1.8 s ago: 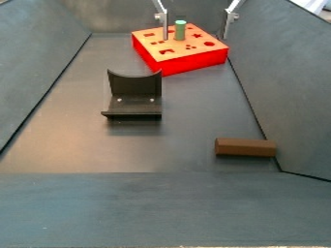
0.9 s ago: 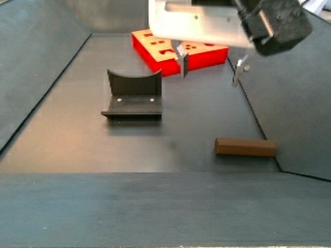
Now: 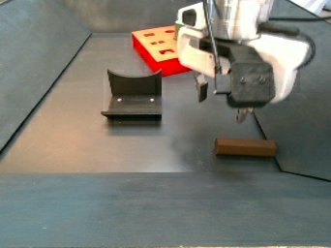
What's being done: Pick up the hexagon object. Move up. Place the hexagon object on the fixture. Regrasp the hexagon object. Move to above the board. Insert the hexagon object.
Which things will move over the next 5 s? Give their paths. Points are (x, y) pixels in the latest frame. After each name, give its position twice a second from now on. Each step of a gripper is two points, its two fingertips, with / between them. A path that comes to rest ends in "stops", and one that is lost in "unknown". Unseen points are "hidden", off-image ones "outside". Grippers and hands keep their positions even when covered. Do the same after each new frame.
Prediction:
brown hexagonal peg: (246, 148) (246, 148) (246, 148) (246, 148) (246, 148) (244, 141) (244, 141) (245, 139) (249, 129) (255, 114) (261, 95)
gripper: (203, 101)/(237, 118) (202, 104)/(231, 127) (214, 118)/(239, 145) (228, 134)/(250, 166) (219, 129)/(228, 159) (223, 134)/(229, 152) (225, 137)/(229, 150) (225, 136)/(229, 149) (227, 125)/(232, 138) (230, 113)/(235, 126) (235, 94)/(241, 107)

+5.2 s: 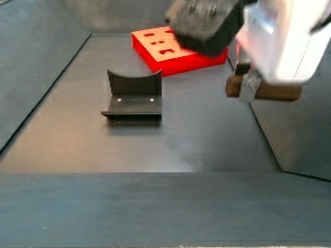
brown hexagonal peg: (264, 88) (277, 61) (228, 20) (200, 5) (179, 2) (160, 17) (145, 20) (134, 18) (134, 47) hidden hidden
gripper: (238, 87)/(244, 100) (245, 58)/(254, 69) (206, 24)/(218, 31) (182, 6)/(197, 12) (161, 1)/(180, 6) (145, 28)/(166, 33) (133, 31)/(155, 33) (123, 32)/(145, 31) (126, 57)/(145, 56) (127, 83)/(144, 83) (126, 101)/(142, 100)

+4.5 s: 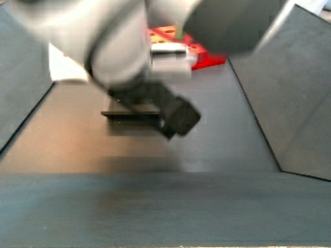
gripper: (127, 83)/(144, 83) (126, 101)/(142, 100) (112, 89)/(150, 88) (107, 64)/(149, 64) (105, 30)/(149, 28) (109, 9)/(151, 5) (109, 11)/(152, 5) (108, 11)/(152, 7) (108, 9)/(154, 6) (108, 7)/(154, 4) (111, 20)/(156, 16)

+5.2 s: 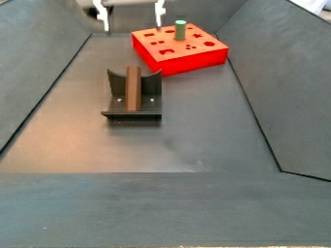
brown hexagonal peg: (133, 89) (133, 89) (133, 89) (133, 87) (128, 74) (116, 43) (109, 22) hidden hidden hidden hidden
gripper: (113, 35)/(157, 31) (116, 63)/(156, 61) (118, 82)/(155, 80) (117, 83)/(154, 81) (120, 69)/(138, 69) (107, 36)/(128, 36) outside outside outside outside outside

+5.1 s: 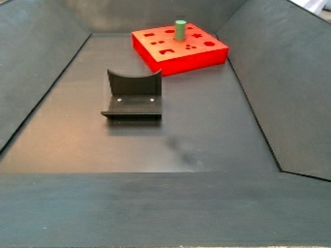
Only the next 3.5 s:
brown hexagonal peg: hidden hidden (206, 13) (210, 21) (210, 24) stops
gripper: outside outside (199, 3)/(213, 3) (204, 16)/(217, 16) (205, 19)/(217, 19) (203, 20)/(216, 20) (206, 18)/(219, 19) (207, 22)/(220, 22)

